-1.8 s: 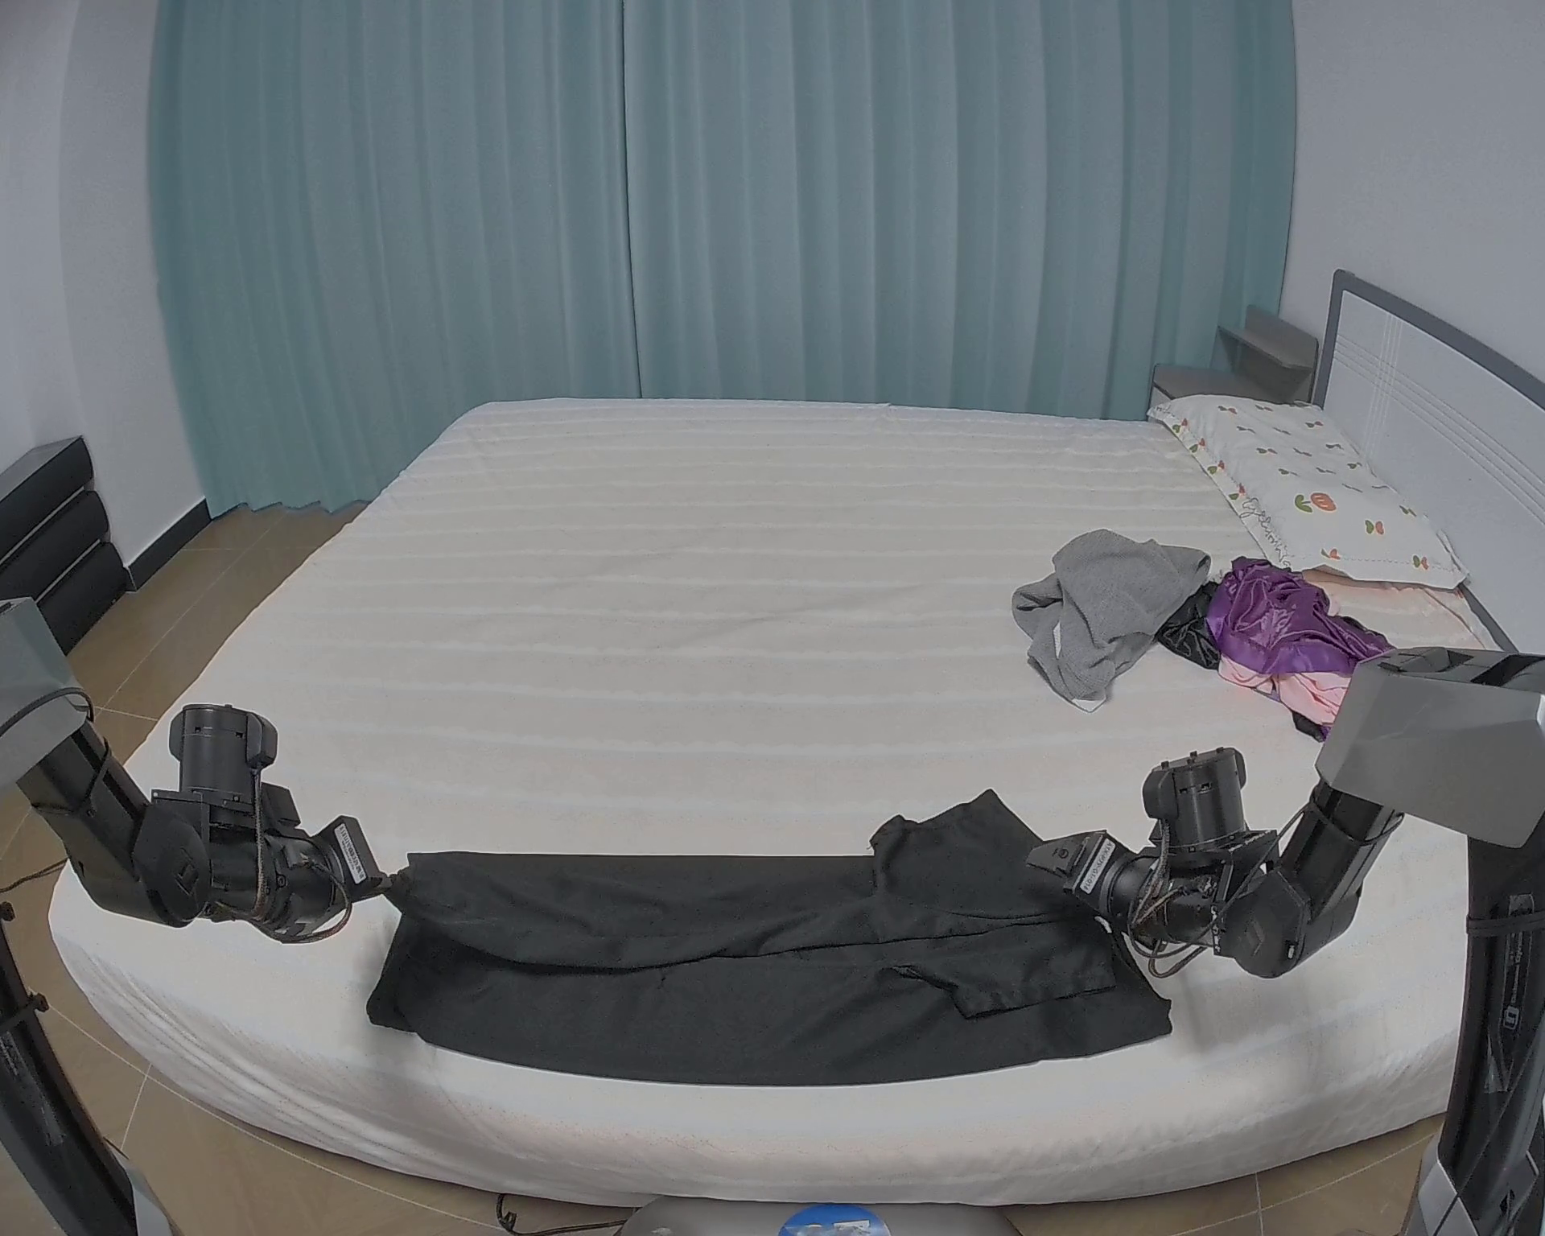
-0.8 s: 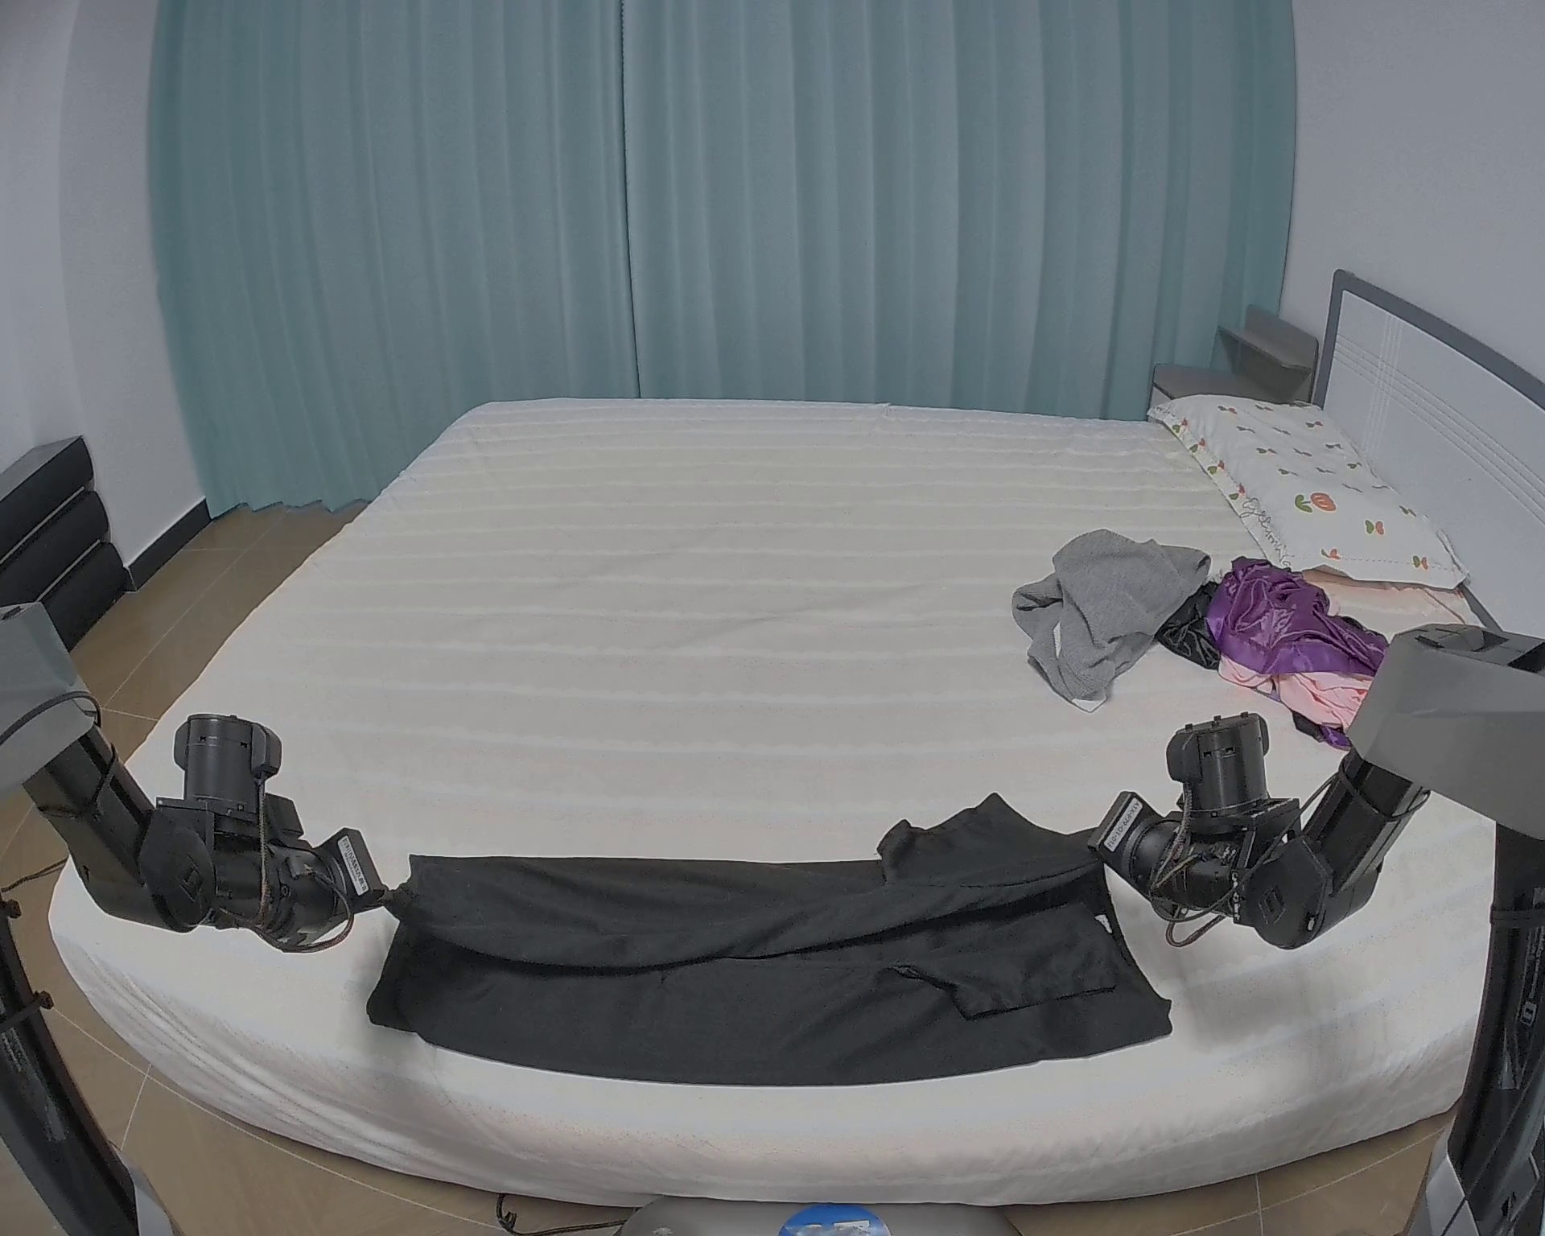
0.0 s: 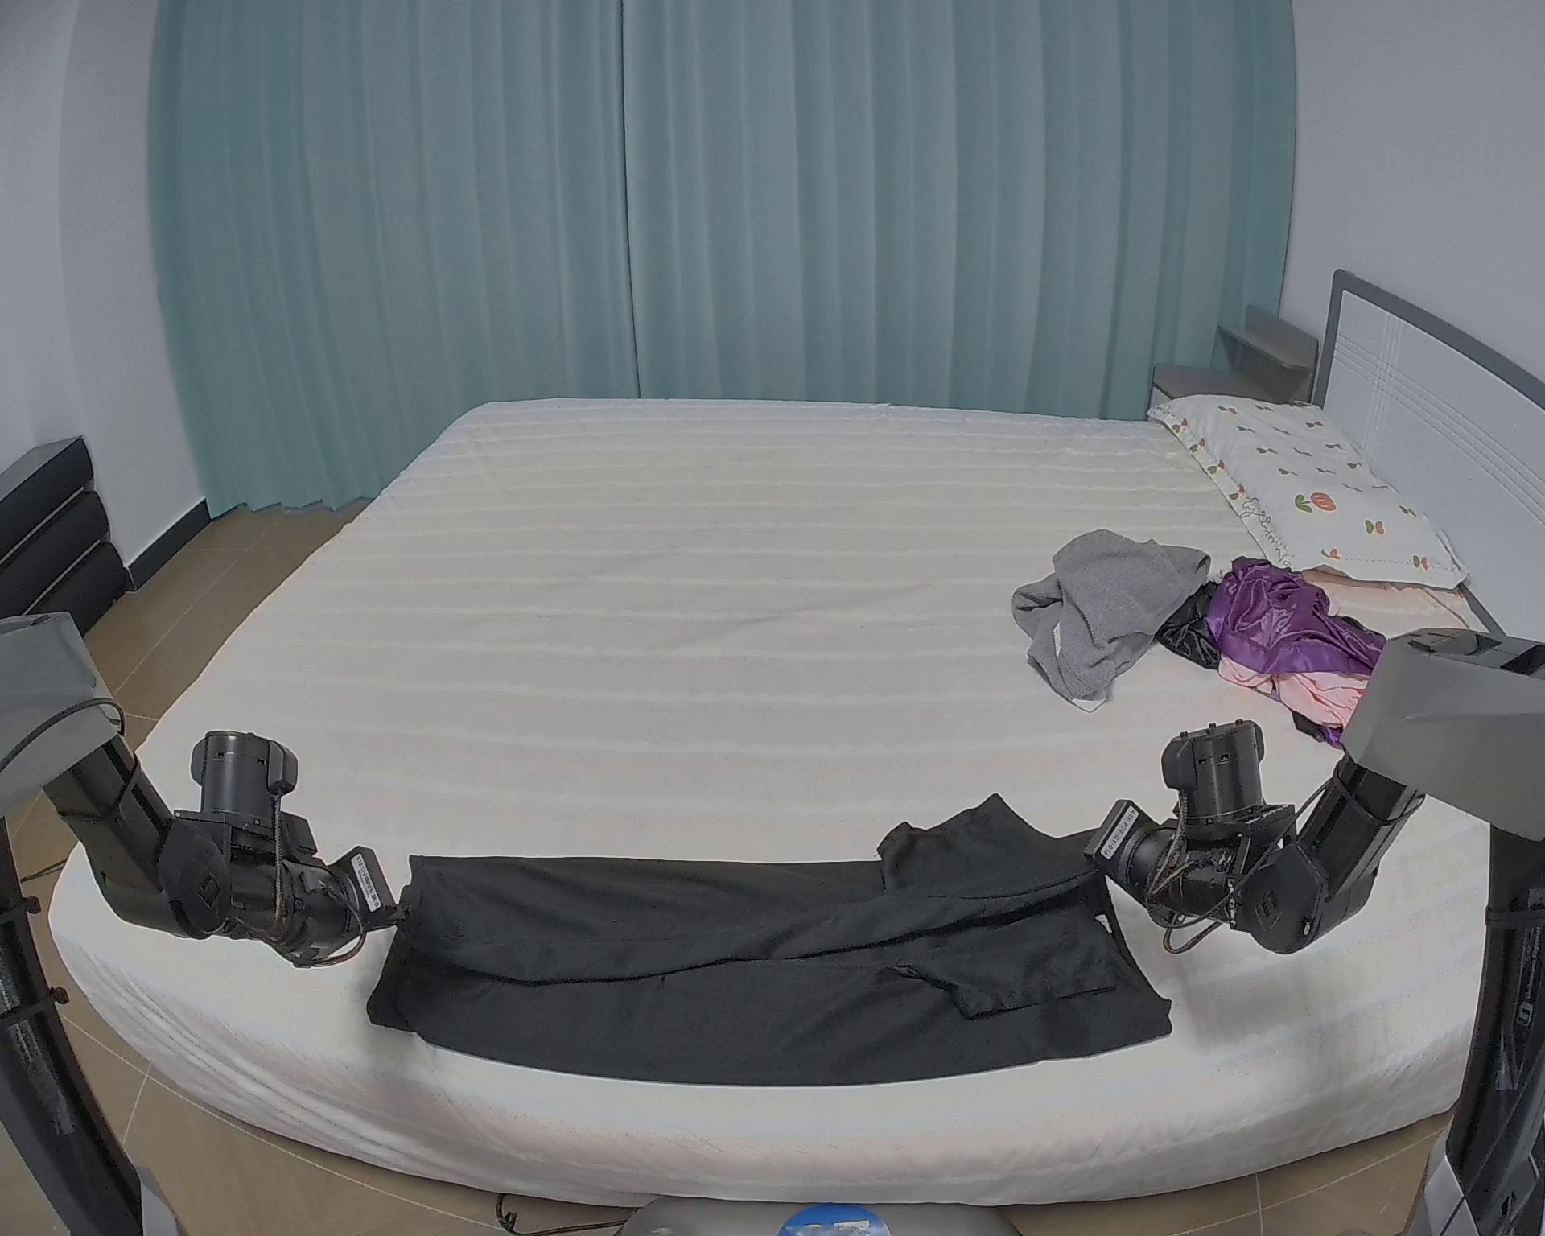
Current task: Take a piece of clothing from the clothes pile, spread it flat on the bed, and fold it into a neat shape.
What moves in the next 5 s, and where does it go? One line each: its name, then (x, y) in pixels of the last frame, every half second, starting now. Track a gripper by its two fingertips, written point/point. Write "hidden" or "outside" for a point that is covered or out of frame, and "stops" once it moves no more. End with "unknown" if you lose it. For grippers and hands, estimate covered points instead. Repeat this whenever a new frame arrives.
robot's left gripper: (396, 919)/(400, 917) (374, 947)/(433, 911) (390, 965)/(471, 921) (392, 965)/(476, 925) (381, 952)/(465, 911) (391, 966)/(476, 928) (428, 966)/(451, 955) (423, 928)/(427, 925) (400, 852)/(404, 848) (391, 717)/(395, 713) (408, 828)/(460, 780)
robot's right gripper: (1096, 856)/(1100, 859) (1095, 857)/(1100, 861) (1095, 859)/(1100, 863) (1094, 860)/(1098, 863) (1094, 860)/(1098, 863) (1093, 860)/(1097, 864) (1092, 863)/(1096, 867) (1090, 857)/(1094, 861) (1083, 815)/(1087, 819) (1079, 711)/(1082, 716) (1070, 744)/(1074, 748)

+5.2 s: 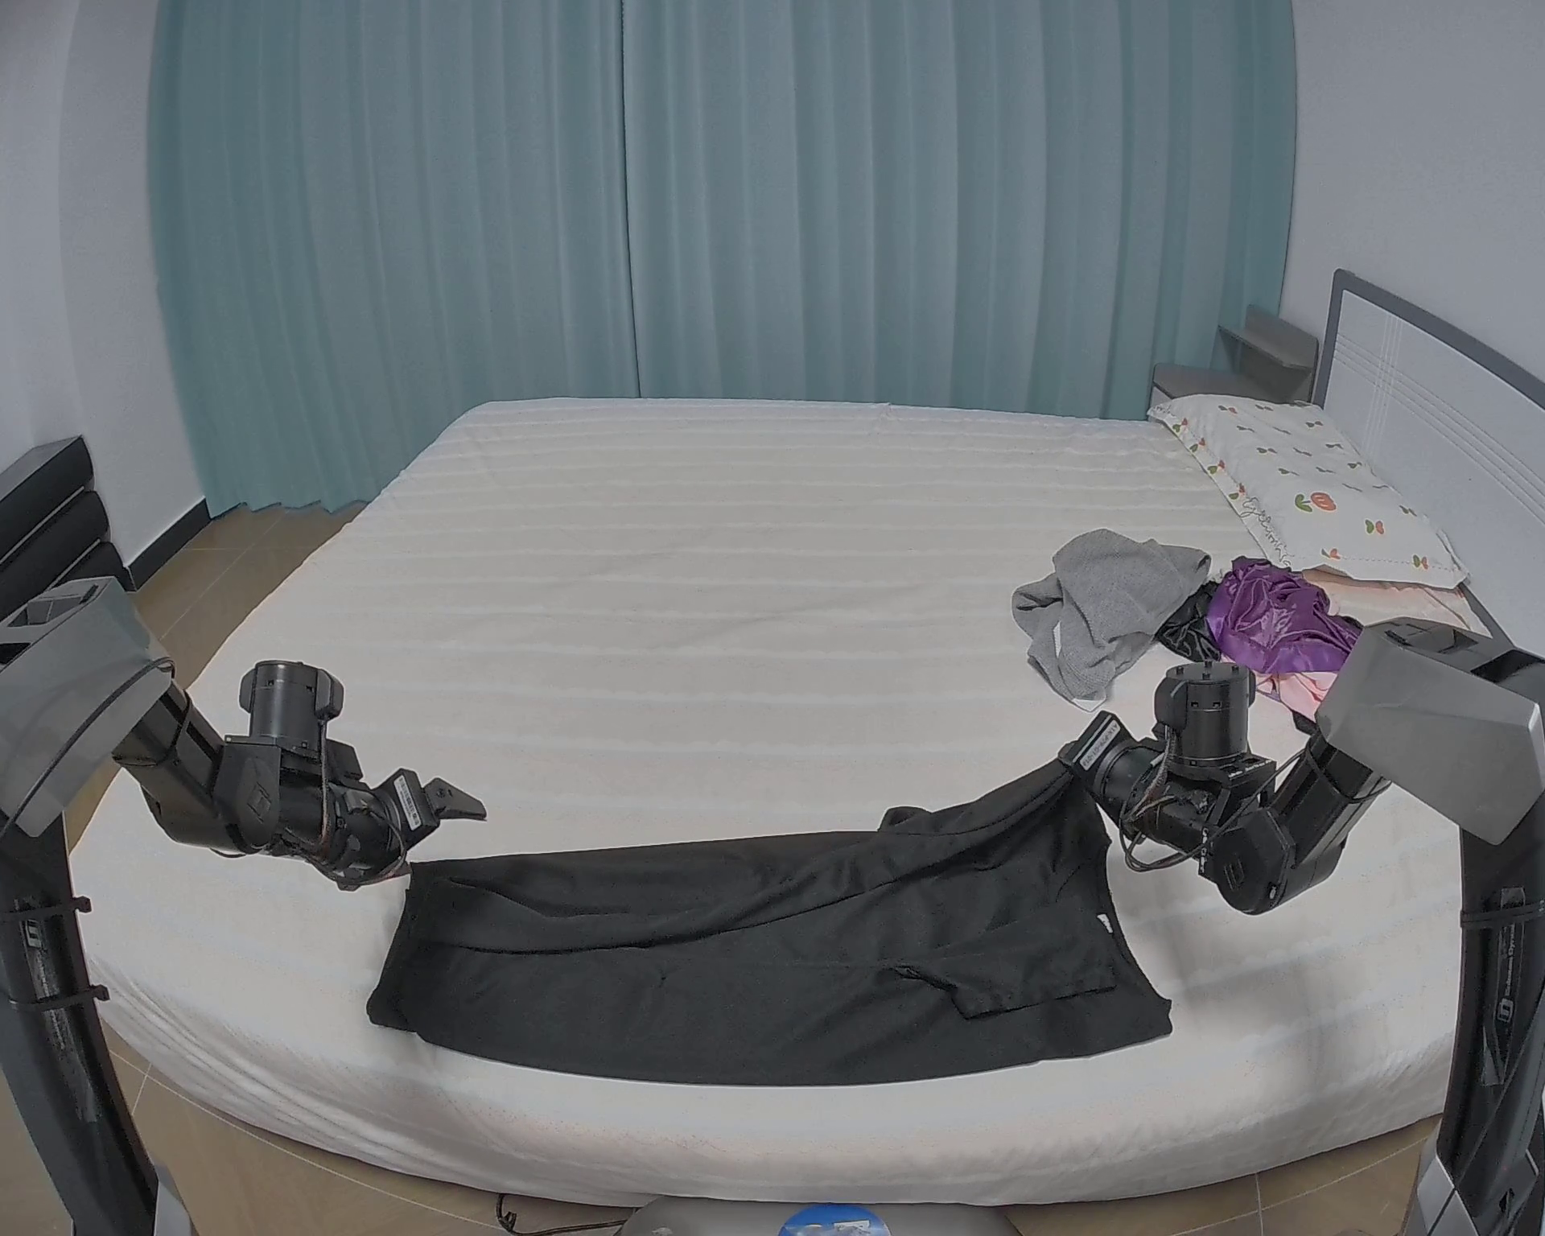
black garment: (785, 944) (785, 944) (782, 934) (773, 902) (764, 871) (763, 884) (763, 899) (768, 921) stops
robot's left gripper: (409, 867)/(482, 815) (437, 899)/(510, 855) (454, 884)/(458, 882) (438, 790)/(442, 786) (411, 658)/(414, 653) (411, 702)/(414, 697) (393, 745)/(396, 740) (401, 819)/(405, 815) (377, 883)/(436, 817) (369, 945)/(433, 885) (387, 971)/(460, 925)
robot's right gripper: (1065, 755)/(1068, 759) (1059, 766)/(1063, 770) (1059, 764)/(1062, 769) (1061, 732)/(1064, 736) (1061, 669)/(1064, 673) (1061, 730)/(1065, 733) (1073, 765)/(1077, 768) (1062, 841)/(1067, 842) (1032, 827)/(1106, 865) (1078, 882)/(1146, 937) (1081, 923)/(1148, 978)

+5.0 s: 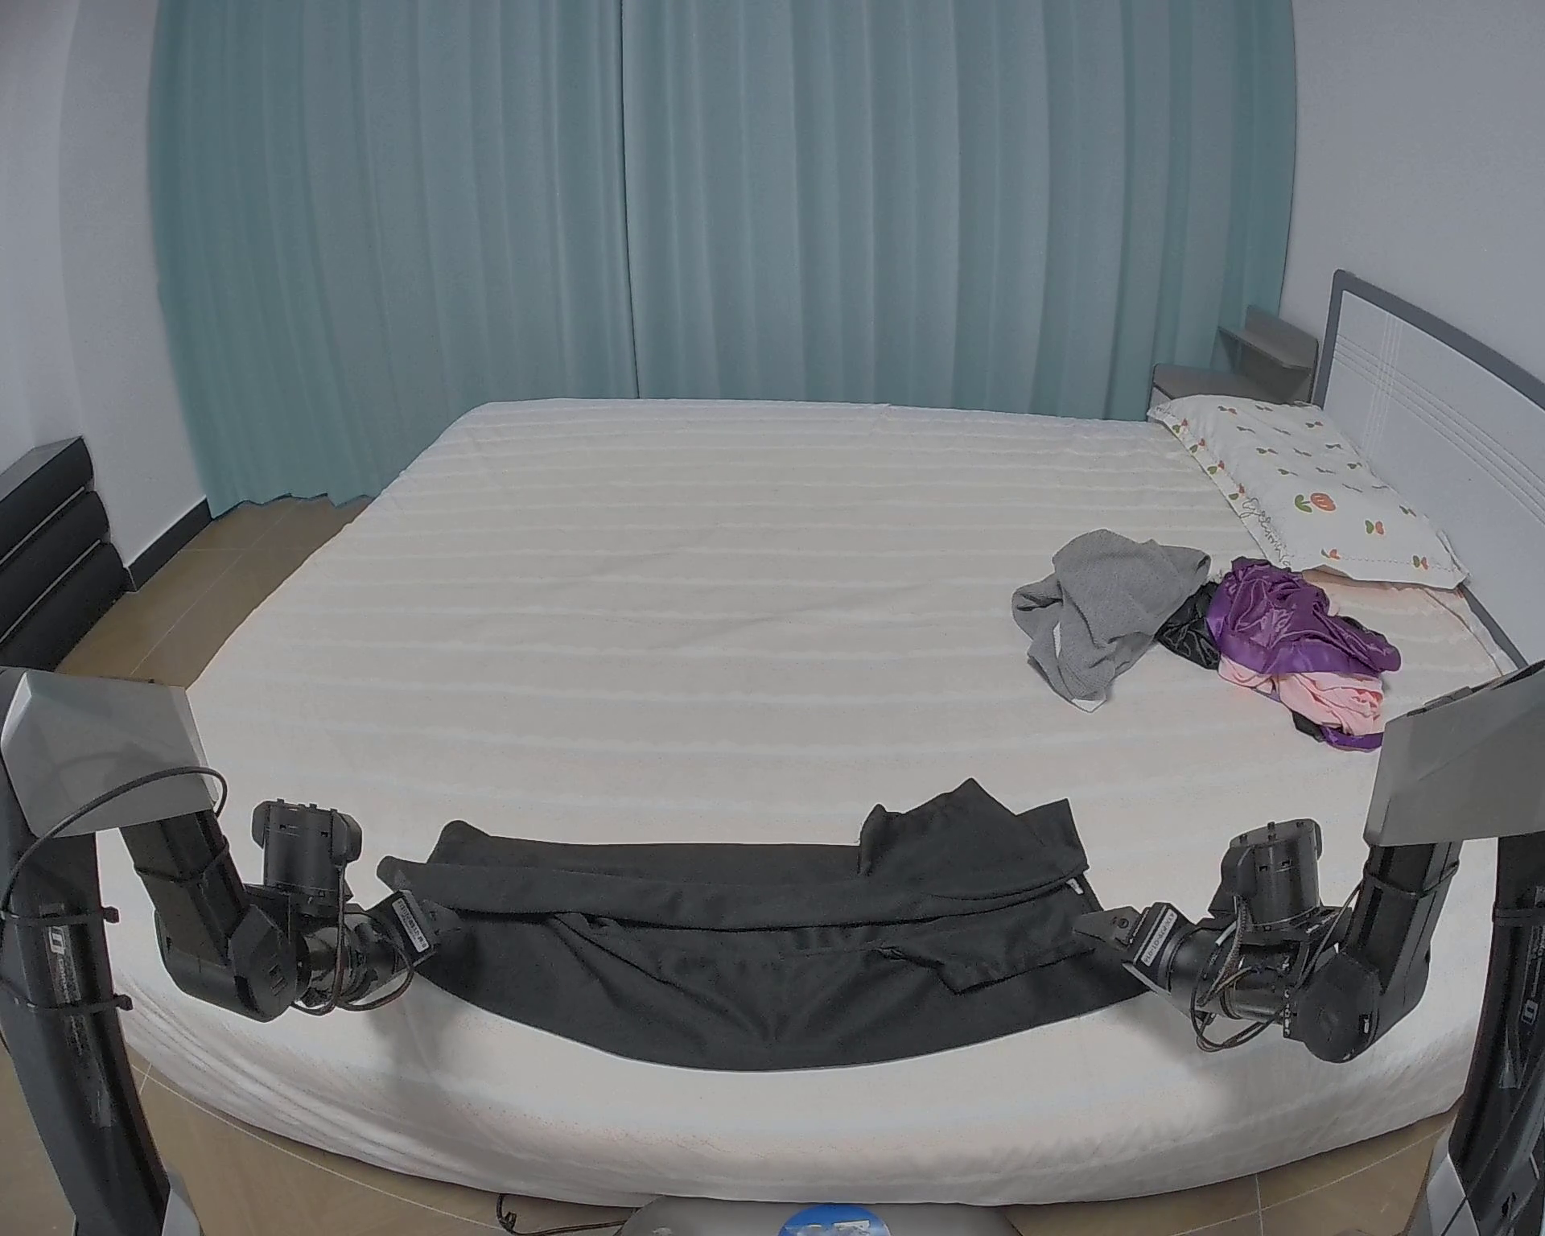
robot's left gripper: (387, 967)/(456, 924) (414, 956)/(418, 953) (390, 962)/(395, 959) (355, 980)/(359, 977) (345, 1010)/(360, 1005) (321, 980)/(402, 937) (359, 892)/(433, 841) (407, 864)/(411, 862) (405, 815)/(409, 812) (407, 803)/(411, 800) (384, 843)/(441, 778)
robot's right gripper: (1081, 926)/(1149, 980) (1066, 959)/(1141, 1007) (1101, 966)/(1107, 970) (1119, 977)/(1124, 980) (1122, 1020)/(1130, 1023) (1096, 937)/(1171, 980) (1114, 877)/(1175, 935) (1117, 878)/(1176, 937) (1112, 885)/(1172, 943) (1105, 893)/(1165, 950) (1068, 853)/(1131, 909)

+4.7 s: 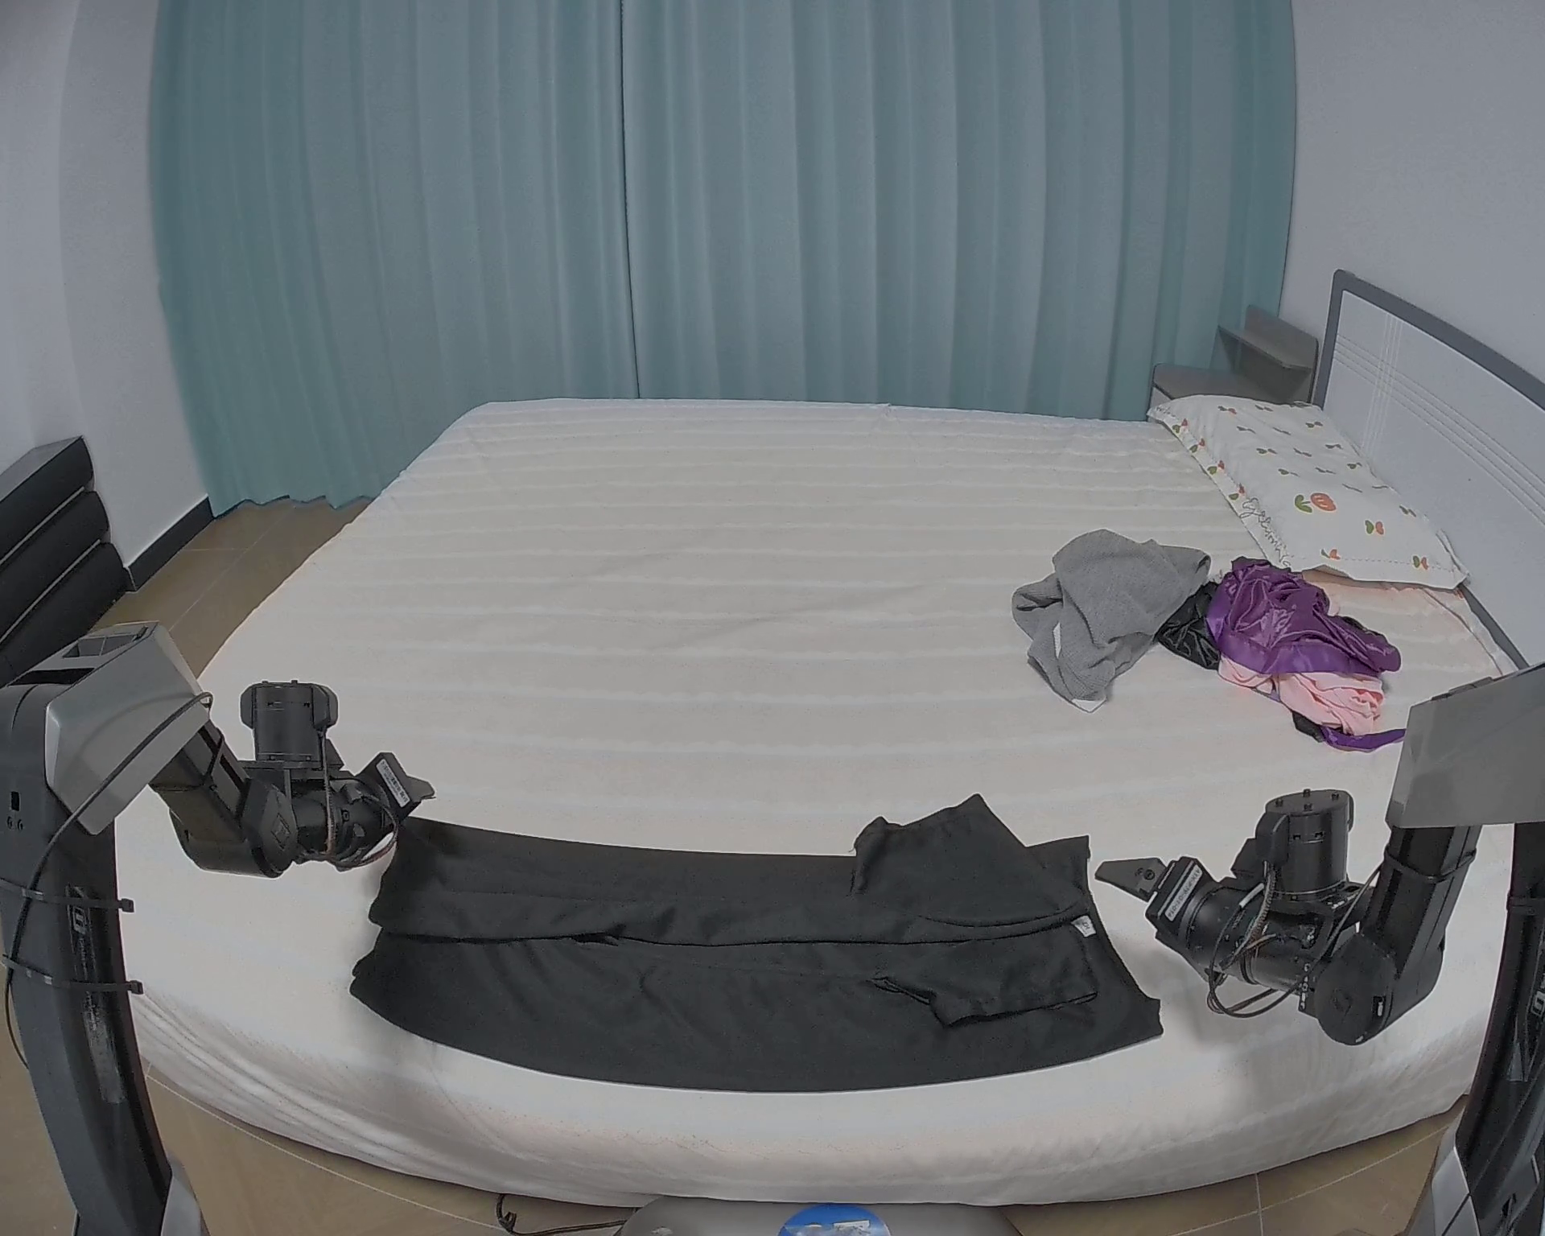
robot's left gripper: (398, 822)/(429, 793) (384, 848)/(434, 775) (381, 862)/(428, 784) (380, 873)/(431, 798) (377, 890)/(433, 819) (374, 904)/(437, 844) (400, 916)/(404, 914) (381, 814)/(384, 811) (373, 836)/(376, 832) (382, 866)/(385, 863) (386, 871)/(389, 868)
robot's right gripper: (1102, 873)/(1160, 934) (1037, 835)/(1109, 878) (979, 850)/(1058, 869) (1033, 892)/(1037, 893) (1055, 913)/(1062, 914) (1036, 884)/(1109, 915) (1086, 878)/(1146, 929) (1083, 889)/(1143, 940) (1075, 910)/(1136, 960) (1051, 865)/(1114, 924) (1023, 896)/(1084, 928)

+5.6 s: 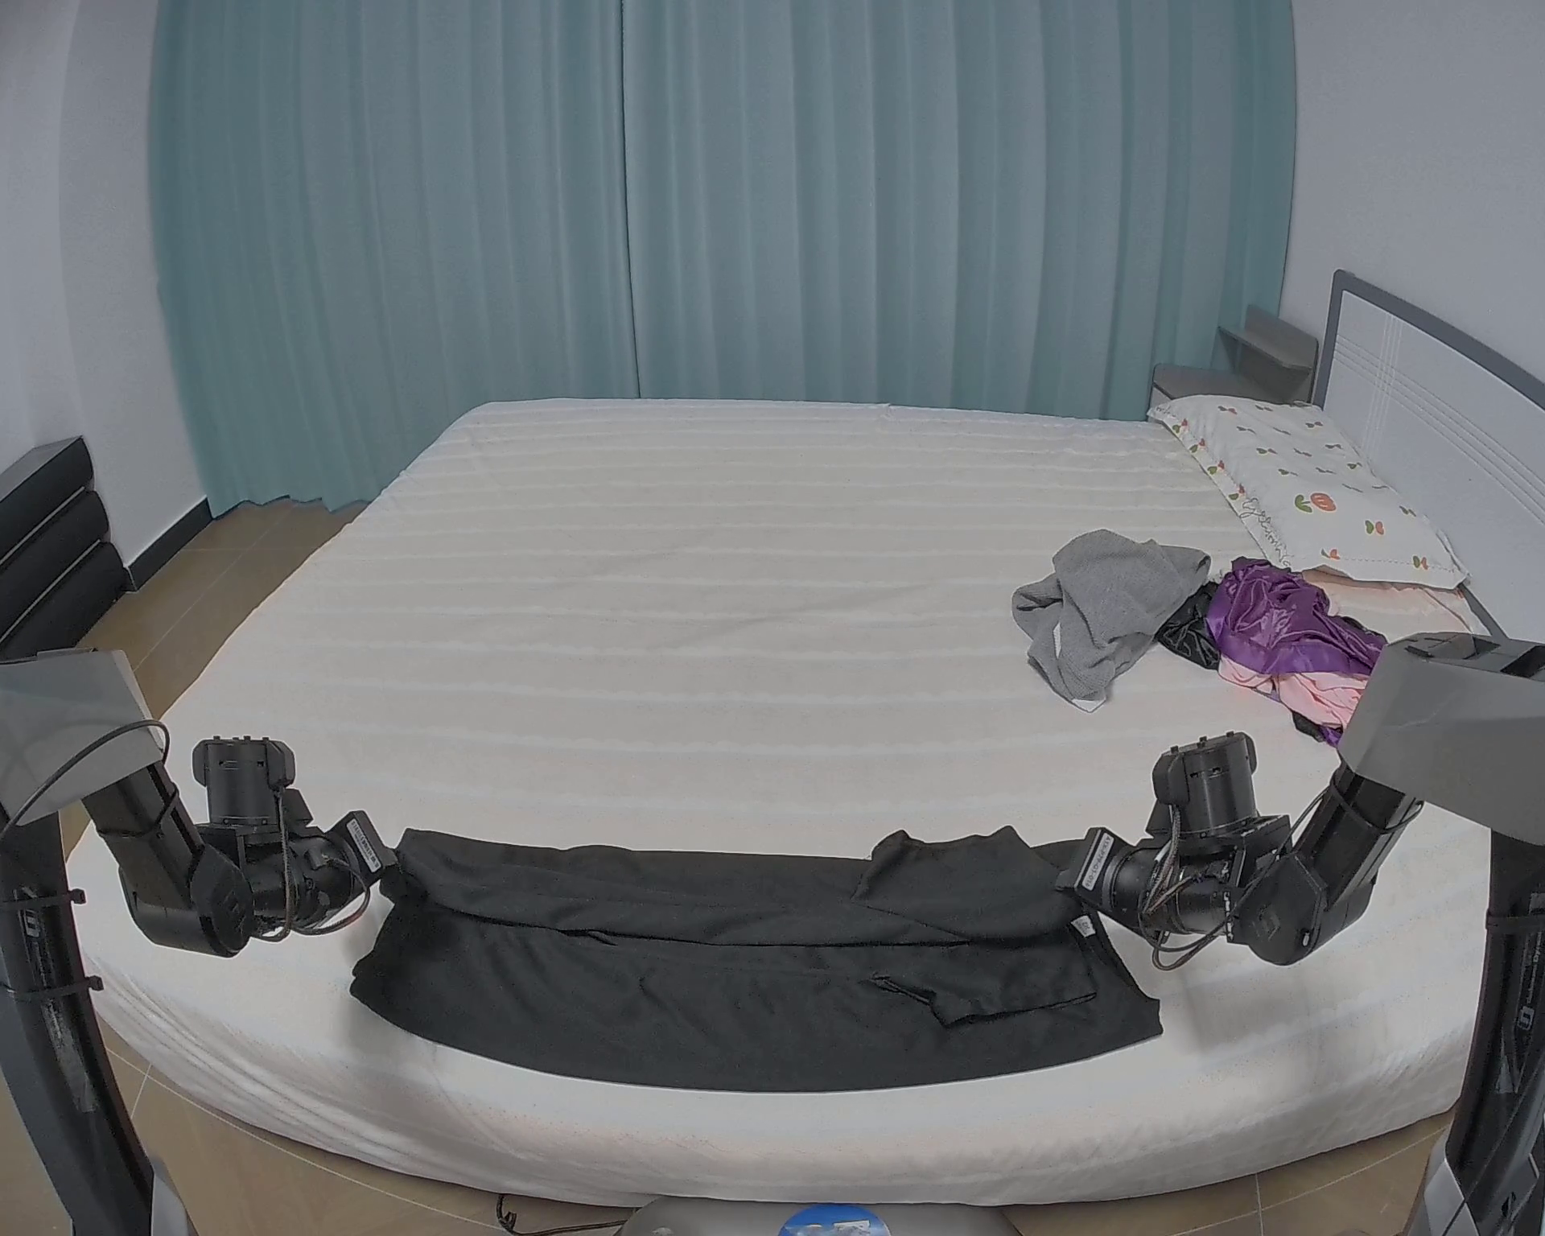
black garment: (753, 961) (753, 961) (753, 961) (751, 951) (746, 927) (744, 923) (744, 938) stops
robot's left gripper: (390, 863)/(394, 860) (391, 856)/(395, 853) (390, 856)/(394, 853) (390, 856)/(394, 853) (379, 759)/(382, 755) (392, 768)/(396, 764) (376, 832)/(380, 830) (372, 891)/(404, 873) (360, 882)/(428, 837) (399, 890)/(474, 860) (438, 902)/(446, 899)
robot's right gripper: (1063, 884)/(1068, 887) (1052, 874)/(1100, 905) (1018, 890)/(1096, 940) (1050, 909)/(1054, 911) (1063, 792)/(1067, 796) (1067, 818)/(1071, 822) (1080, 873)/(1085, 876) (1046, 891)/(1100, 916) (1073, 852)/(1144, 905) (1088, 885)/(1152, 940) (1085, 905)/(1150, 960)

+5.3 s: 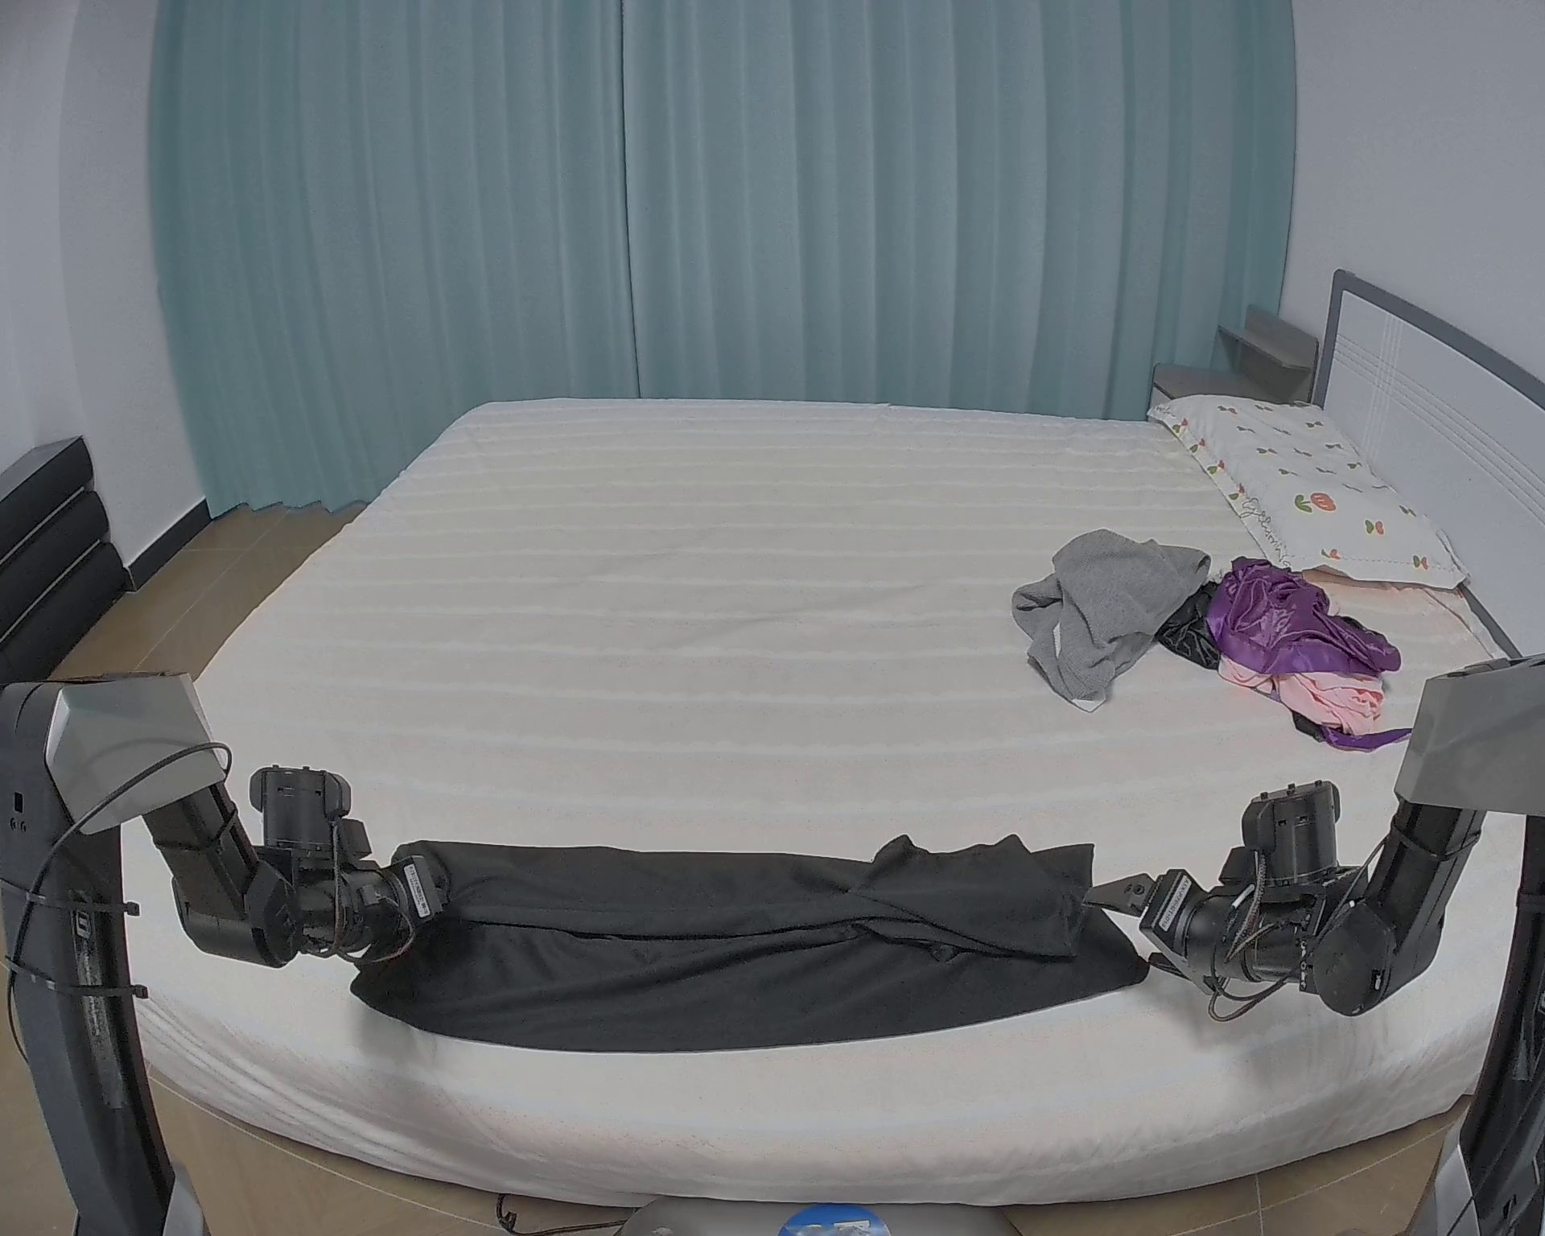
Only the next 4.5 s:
black garment: (744, 941) (744, 924) (737, 910) (702, 910) (660, 907) (612, 903) (604, 904) stops
robot's left gripper: (434, 902)/(442, 899) (436, 888)/(443, 885) (457, 854)/(464, 849) (469, 818)/(477, 813) (540, 805)/(550, 800) (633, 778)/(644, 773) (685, 790)/(707, 780) (630, 826)/(731, 768) (535, 849)/(605, 761) (493, 885)/(548, 793)
robot's right gripper: (1090, 899)/(1153, 958) (1100, 895)/(1161, 955) (1097, 896)/(1158, 956) (1096, 897)/(1157, 956) (1092, 901)/(1154, 959) (1087, 905)/(1150, 963) (1083, 909)/(1146, 966) (1077, 914)/(1142, 970) (1060, 915)/(1126, 968) (1052, 923)/(1119, 975)

